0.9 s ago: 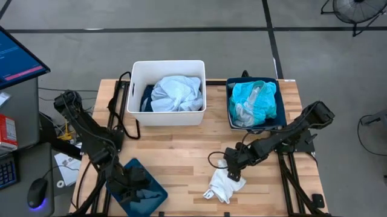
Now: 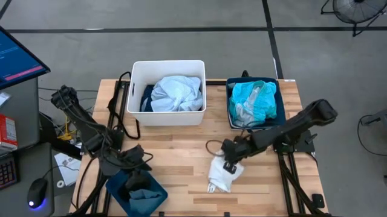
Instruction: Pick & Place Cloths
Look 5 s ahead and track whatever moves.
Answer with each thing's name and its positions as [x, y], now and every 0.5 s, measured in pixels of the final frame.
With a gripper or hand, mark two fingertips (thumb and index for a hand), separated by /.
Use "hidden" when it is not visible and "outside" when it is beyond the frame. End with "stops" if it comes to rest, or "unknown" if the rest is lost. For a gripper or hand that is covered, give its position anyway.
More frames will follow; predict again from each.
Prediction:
white cloth: [224, 172] [221, 114] [242, 101] [250, 110] [249, 111] [244, 108] stops
robot's left gripper: [151, 171]/[151, 180] [155, 165]/[156, 173] [159, 159]/[161, 166] [161, 153]/[165, 160] [162, 149]/[166, 156] [161, 145]/[163, 153] [144, 128]/[139, 133] [112, 132]/[98, 143] [127, 143]/[116, 154] [140, 153]/[130, 163] [140, 153]/[130, 164]
robot's right gripper: [226, 160]/[226, 159] [229, 108]/[229, 108] [258, 93]/[258, 93] [265, 108]/[265, 107] [256, 114]/[259, 112] [248, 98]/[256, 95] [254, 80]/[260, 75] [264, 97]/[263, 87] [251, 125]/[248, 115] [247, 133]/[244, 123] [239, 134]/[239, 125]

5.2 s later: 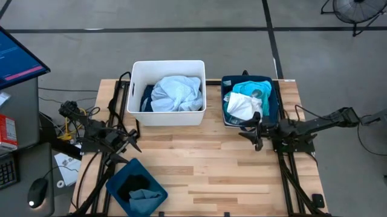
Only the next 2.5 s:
human hand: outside outside outside [1, 211]/[8, 204] [19, 196]/[30, 195] [33, 184]/[47, 187]

